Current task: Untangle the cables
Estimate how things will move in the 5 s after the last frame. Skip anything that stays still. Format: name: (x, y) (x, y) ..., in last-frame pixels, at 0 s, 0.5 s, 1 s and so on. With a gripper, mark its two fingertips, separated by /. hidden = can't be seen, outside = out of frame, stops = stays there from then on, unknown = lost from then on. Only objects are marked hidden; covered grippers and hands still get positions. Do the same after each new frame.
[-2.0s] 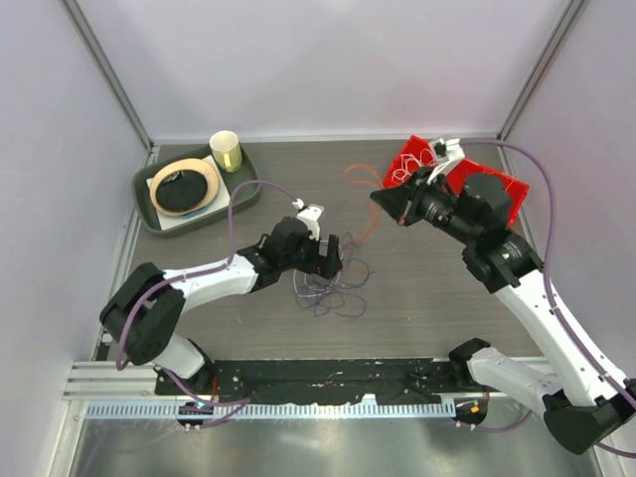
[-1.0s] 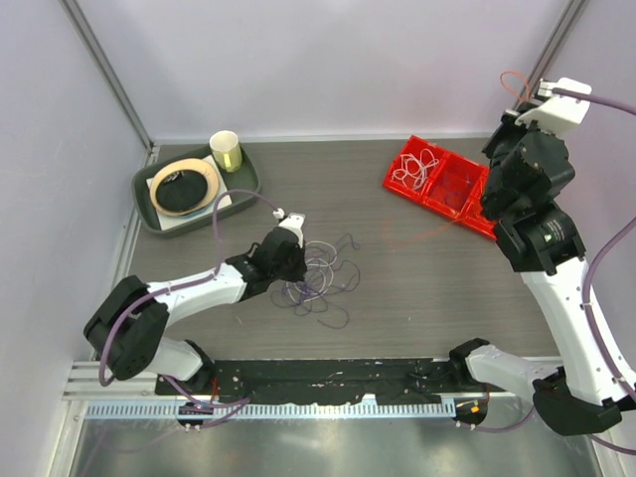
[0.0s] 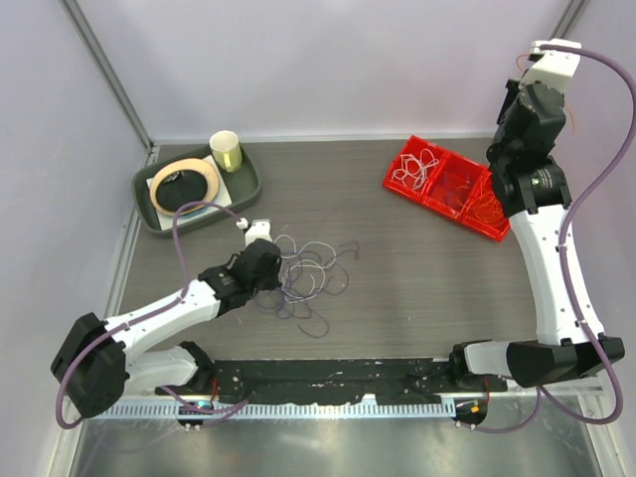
orange cable: (514, 159) (511, 163) (511, 166) (509, 173) (499, 188) (491, 202) stops
white cable: (305, 264) (305, 264) (305, 264) (305, 264) (305, 264) (305, 264) (305, 264) (305, 264) (308, 268) (309, 270) (322, 262)
purple cable: (303, 290) (303, 290) (303, 290) (303, 290) (303, 290) (303, 290) (303, 290) (303, 290) (311, 288) (316, 284) (316, 284)
purple cable: (298, 288) (298, 288) (298, 288) (298, 288) (298, 288) (298, 288) (298, 288) (298, 288) (305, 285) (310, 281) (312, 281)
robot's left gripper: (275, 272)/(275, 272) (273, 273)/(274, 273) (272, 272)/(273, 272) (272, 272)/(272, 272) (271, 271)/(271, 271) (270, 270)/(270, 270) (269, 270)/(269, 270) (270, 271)/(271, 271) (296, 263)/(296, 263) (301, 252)/(301, 252) (257, 261)/(290, 252)
robot's right gripper: (535, 94)/(535, 94) (538, 95)/(538, 95) (564, 93)/(564, 93) (568, 91)/(568, 91) (530, 145)/(530, 145) (510, 186)/(510, 186) (493, 204)/(495, 206) (496, 168)/(523, 188) (374, 236)/(398, 233) (332, 265)/(350, 259) (353, 246)/(353, 246)

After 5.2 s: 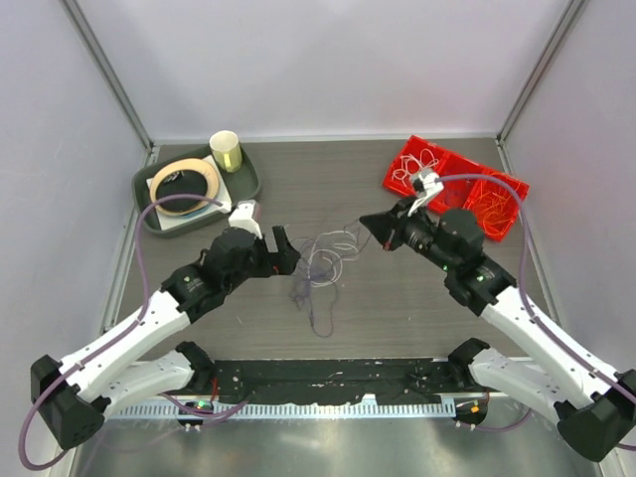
white cable: (331, 255) (359, 244) (353, 219) (368, 214) (372, 229) (369, 267) (358, 269) (352, 271) (348, 268) (338, 256) (345, 243)
purple cable: (328, 244) (352, 183) (356, 140) (371, 140) (358, 172) (308, 236) (299, 213) (295, 204) (295, 204) (302, 203) (343, 204)
purple cable: (316, 284) (357, 290) (343, 294) stops
purple cable: (314, 281) (356, 289) (341, 292) stops
robot's left gripper: (266, 255)/(299, 254) (318, 233)/(341, 251) (346, 229)/(369, 247) (360, 230)/(388, 240) (360, 224)/(361, 224) (302, 210)/(302, 210) (287, 160)/(288, 160) (285, 135)/(286, 135) (286, 137)/(287, 137) (277, 185)/(278, 185) (289, 234)/(318, 248)
robot's right gripper: (362, 218)/(362, 218) (360, 129)/(360, 129) (381, 73)/(381, 73) (392, 76)/(392, 76) (405, 100)/(405, 101) (368, 244)/(397, 236) (348, 264)/(371, 258) (330, 272)/(349, 263) (327, 268)/(339, 253) (331, 206)/(331, 206) (336, 190)/(336, 190)

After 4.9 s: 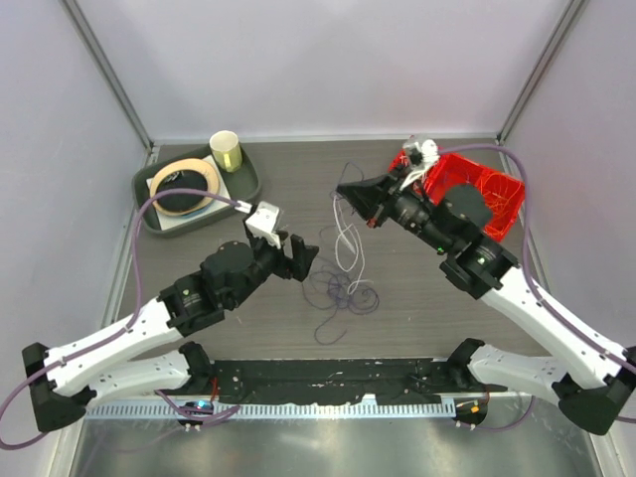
white cable: (348, 242) (334, 248) (336, 248) (340, 244) (342, 248) (343, 249) (338, 264) (329, 278) (333, 266) stops
purple cable: (343, 202) (341, 216) (342, 213) (345, 205) (346, 203) (355, 202) (377, 210) (394, 222) (402, 174) (411, 129) (416, 127)
robot's left gripper: (289, 233)/(318, 246) (299, 235)/(326, 257) (312, 221)/(339, 241) (341, 224)/(366, 239) (341, 206)/(367, 214) (347, 224)/(347, 224) (280, 277)/(280, 277) (257, 281)/(282, 279) (290, 260)/(325, 273) (349, 241)/(383, 255) (361, 250)/(386, 261)
robot's right gripper: (339, 185)/(339, 185) (335, 200)/(335, 200) (334, 201)/(334, 201) (335, 185)/(335, 185) (332, 184)/(332, 184) (348, 170)/(348, 170) (416, 175)/(416, 175) (433, 154)/(433, 154) (406, 126)/(406, 126) (413, 86)/(413, 86) (412, 83)/(412, 83)

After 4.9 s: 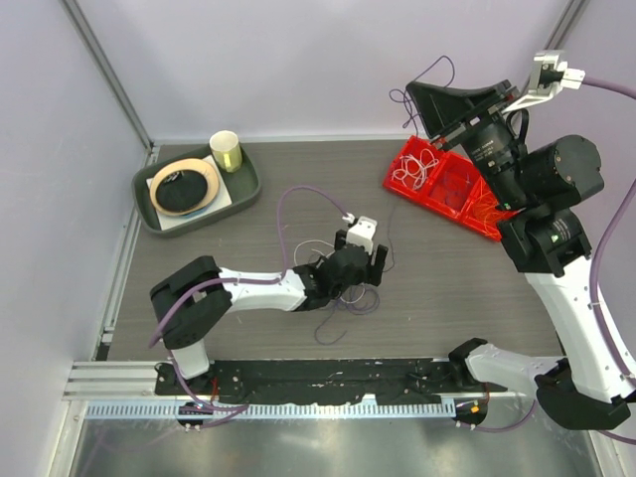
purple cable: (411, 127) (432, 126) (452, 125) (466, 134) (471, 139) (465, 162) (459, 175) (455, 183) (452, 189) stops
robot's left gripper: (359, 252)/(384, 262) (355, 236)/(387, 247) (295, 231)/(332, 231) (267, 256)/(303, 252) (263, 261)/(299, 257) (262, 261)/(297, 256) (261, 265)/(296, 260) (259, 265)/(293, 260) (259, 264)/(293, 258) (270, 269)/(303, 266) (293, 292)/(323, 291)
robot's right gripper: (411, 83)/(411, 83) (418, 74)/(418, 74) (444, 53)/(444, 53) (486, 25)/(486, 25) (504, 28)/(504, 28) (498, 78)/(498, 78) (473, 142)/(473, 142) (460, 169)/(460, 169) (451, 173)/(458, 177) (445, 145)/(476, 158) (368, 269)/(392, 266)

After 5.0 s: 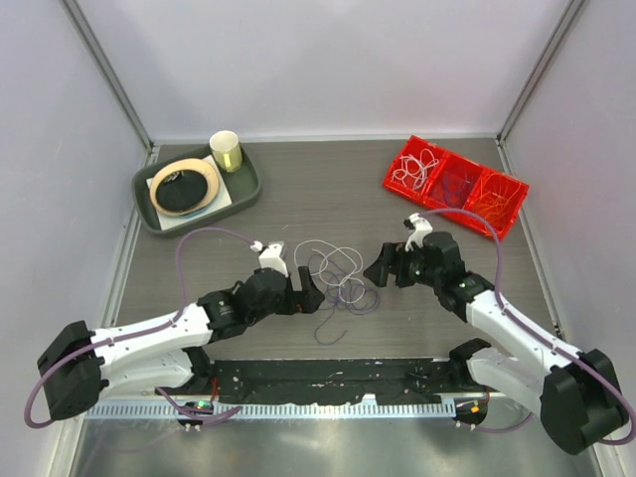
purple cable: (344, 298) (344, 298) (339, 299) (342, 228) (337, 185) (337, 173) (339, 164) (344, 150) (351, 142) (414, 151) (461, 145)
purple cable: (341, 296) (341, 296) (335, 296) (345, 257) (342, 218) (344, 206) (346, 203) (351, 196) (356, 197) (366, 211) (343, 230)
robot's left gripper: (293, 295)/(323, 295) (291, 300)/(320, 300) (287, 300)/(316, 300) (281, 288)/(309, 290) (291, 259)/(321, 271) (303, 249)/(334, 264) (336, 234)/(366, 251) (345, 240)/(368, 253) (355, 250)/(355, 251) (277, 268)/(278, 268) (195, 281)/(195, 280)
robot's right gripper: (365, 273)/(388, 270) (354, 294)/(372, 282) (350, 289)/(350, 289) (350, 210)/(350, 210) (348, 154)/(348, 154) (352, 149)/(352, 149) (350, 141)/(350, 141) (357, 122)/(357, 122) (367, 114)/(367, 114) (443, 108)/(443, 108) (521, 99)/(521, 99)

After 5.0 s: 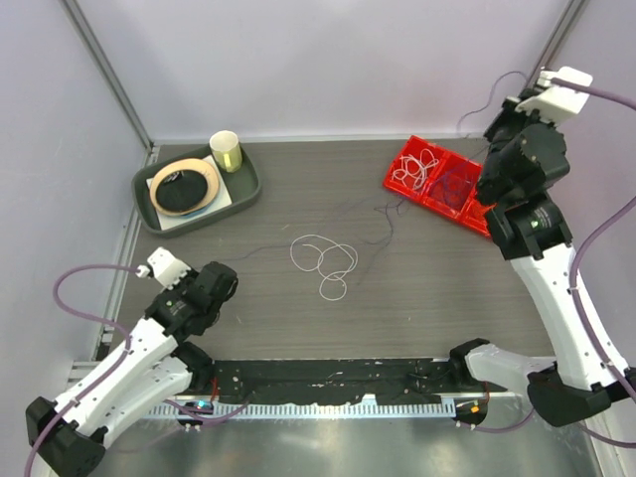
purple cable: (462, 145) (511, 149) (575, 134) (526, 76) (515, 70) (503, 71) (479, 68) (480, 88) (472, 140) (460, 173) (451, 187)
purple cable: (343, 231) (323, 236) (259, 307) (244, 316) stops
robot's left gripper: (195, 281)/(195, 281) (175, 294)/(175, 293) (169, 296)/(169, 295) (207, 280)/(208, 280) (223, 272)/(224, 271) (226, 270)/(228, 269) stops
robot's right gripper: (523, 99)/(523, 99) (602, 85)/(602, 85) (608, 71)/(608, 71) (579, 24)/(579, 24) (557, 11)/(557, 11) (522, 36)/(522, 36) (520, 9)/(520, 9) (516, 30)/(516, 30) (495, 86)/(495, 86) (476, 148)/(476, 148) (457, 180)/(457, 180)

